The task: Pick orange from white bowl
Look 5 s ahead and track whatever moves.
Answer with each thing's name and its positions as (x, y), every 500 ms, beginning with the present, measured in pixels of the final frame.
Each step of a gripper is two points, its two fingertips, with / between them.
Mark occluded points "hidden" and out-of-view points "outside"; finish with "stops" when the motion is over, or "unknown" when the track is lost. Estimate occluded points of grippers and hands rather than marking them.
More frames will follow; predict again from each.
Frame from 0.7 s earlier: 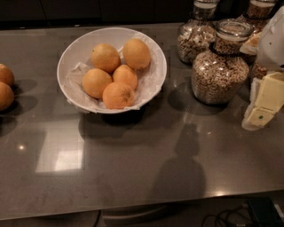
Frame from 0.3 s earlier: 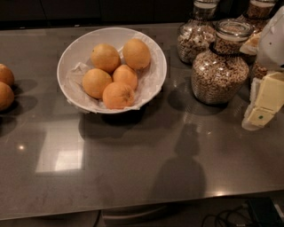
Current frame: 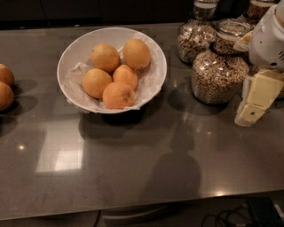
robot gripper: (239, 123)/(234, 47) (217, 108)/(210, 32) (203, 99)/(194, 24) (194, 93)/(183, 19) (185, 87)/(172, 15) (175, 80)/(165, 10) (166, 73)/(158, 4) (162, 75)/(154, 6) (154, 72)/(147, 17) (148, 69)/(142, 27) (145, 69)/(138, 27)

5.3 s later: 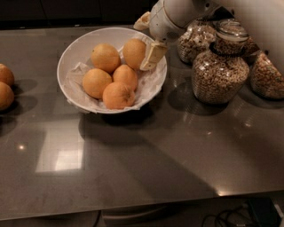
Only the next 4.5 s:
orange: (137, 54) (137, 54) (137, 54) (137, 54) (136, 53) (136, 53) (136, 53) (135, 52) (130, 50) (128, 51)
robot gripper: (142, 69)/(134, 27) (139, 71)/(131, 29) (138, 73)/(130, 33) (137, 74)/(130, 36) (135, 71)/(129, 36) (134, 71)/(129, 37) (134, 71)/(129, 38) (133, 71)/(127, 37) (130, 69)/(122, 33) (132, 71)/(117, 34)

